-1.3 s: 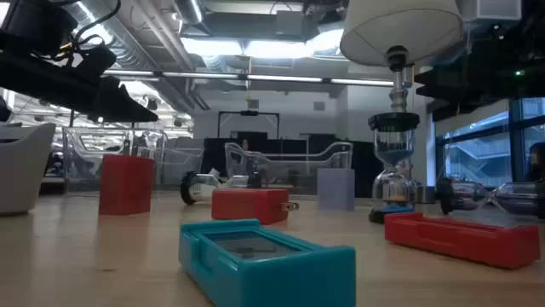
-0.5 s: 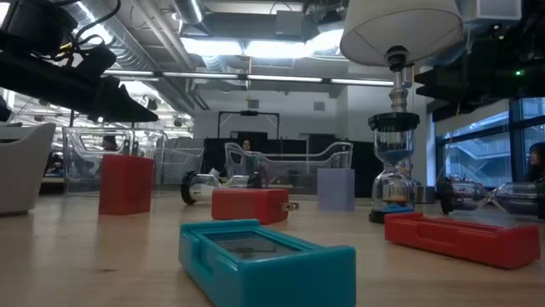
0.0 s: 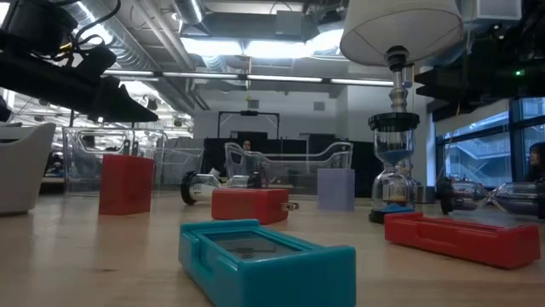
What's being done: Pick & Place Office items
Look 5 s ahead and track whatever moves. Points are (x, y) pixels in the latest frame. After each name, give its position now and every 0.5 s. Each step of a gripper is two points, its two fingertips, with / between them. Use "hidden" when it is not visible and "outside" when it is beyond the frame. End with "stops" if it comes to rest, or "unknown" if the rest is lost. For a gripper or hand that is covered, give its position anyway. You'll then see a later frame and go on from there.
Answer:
robot's left gripper: (150, 121)/(157, 120) (152, 116)/(160, 112) (150, 111)/(161, 103) (159, 89)/(166, 76) (165, 72)/(164, 55) (183, 62)/(181, 45) (236, 84)/(242, 72) (253, 139)/(251, 135) (248, 172)/(235, 172) (257, 186)/(243, 191) (265, 192)/(253, 199)

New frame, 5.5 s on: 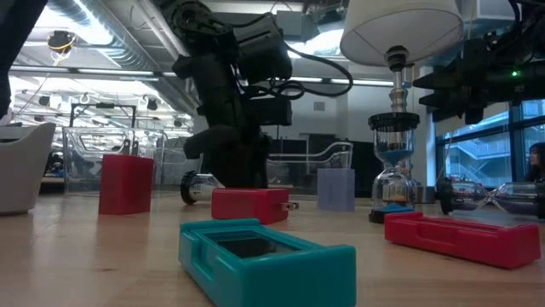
hourglass with white sand: (222, 188) (223, 187) (253, 101) (186, 99) (147, 115) (142, 134) (143, 148) (144, 149) (143, 149) (144, 153) (145, 158)
robot's left gripper: (262, 206)/(250, 214) (263, 200)/(258, 205) (287, 99)/(292, 98) (209, 84)/(220, 84) (142, 118)/(159, 117) (144, 132)/(162, 132) (151, 135)/(168, 136) (153, 133)/(170, 134) (152, 132)/(170, 132) (150, 135)/(167, 135) (153, 138)/(170, 139)

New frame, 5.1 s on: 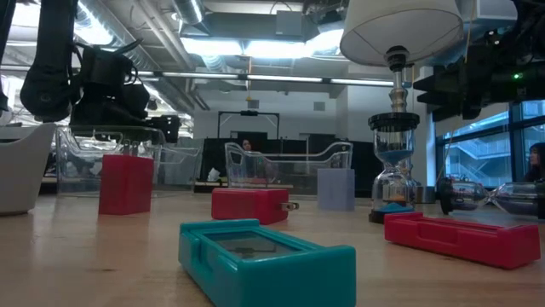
red wall charger: (251, 206) (251, 206) (251, 206) (251, 206) (251, 206) (251, 206) (251, 206) (251, 206) (250, 206) (272, 180) (296, 121)
robot's left gripper: (153, 139)/(170, 139) (152, 139)/(169, 140) (152, 139)/(170, 140) (165, 110)/(183, 111) (231, 89)/(244, 92) (274, 127)/(279, 131) (267, 139)/(259, 145) (261, 186)/(250, 200) (263, 205)/(253, 216) (279, 195)/(269, 201) (300, 78)/(314, 84)

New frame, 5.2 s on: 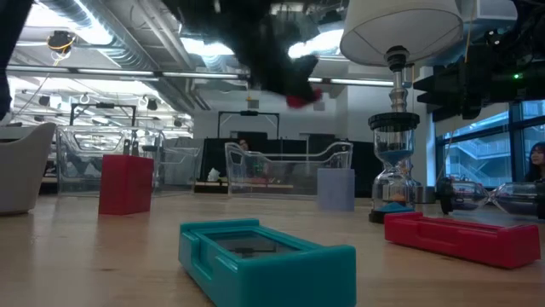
red wall charger: (302, 93) (300, 125) (297, 157) (289, 174) (283, 179) (283, 183) (285, 189) stops
robot's left gripper: (301, 102)/(314, 102) (286, 140)/(299, 136) (296, 163)/(310, 159) (282, 180)/(297, 177) (278, 183)/(294, 179) (278, 183)/(295, 179) (281, 174)/(297, 170) (306, 117)/(317, 111) (240, 143)/(237, 133) (150, 145)/(160, 148) (135, 146)/(151, 150)

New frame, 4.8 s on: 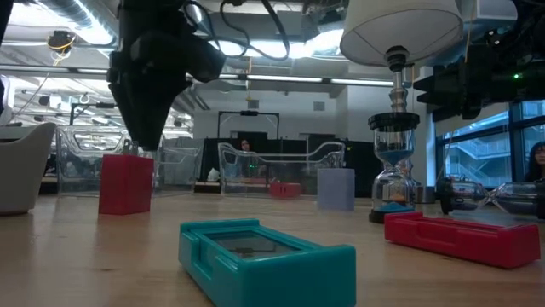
red wall charger: (285, 190) (285, 190) (285, 190) (285, 190) (285, 190) (285, 190) (285, 190) (285, 190) (285, 190) (284, 190) (273, 190)
red wall charger: (126, 182) (126, 182) (126, 182) (121, 182) (194, 146) (254, 123) (257, 152) (258, 169) (255, 177) (255, 180) (250, 182)
robot's left gripper: (139, 145)/(150, 149) (131, 147)/(158, 150) (105, 186)/(139, 193) (104, 192)/(120, 198) (174, 140)/(184, 138) (260, 136)/(267, 132) (256, 164)/(264, 163) (251, 179)/(258, 180) (249, 183)/(256, 183) (248, 179)/(258, 180) (263, 147)/(272, 146)

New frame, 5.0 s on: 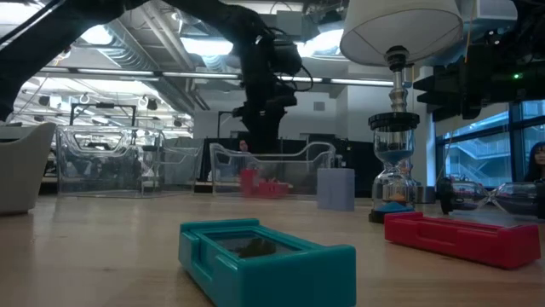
robot's left gripper: (263, 147)/(272, 146) (263, 114)/(268, 111) (315, 108)/(311, 104) (323, 129)/(316, 125) (321, 124)/(308, 111) (317, 134)/(308, 129) (310, 129)/(302, 132) (318, 133)/(309, 138) (331, 145)/(323, 152) (335, 153)/(327, 159) (335, 169)/(330, 174)

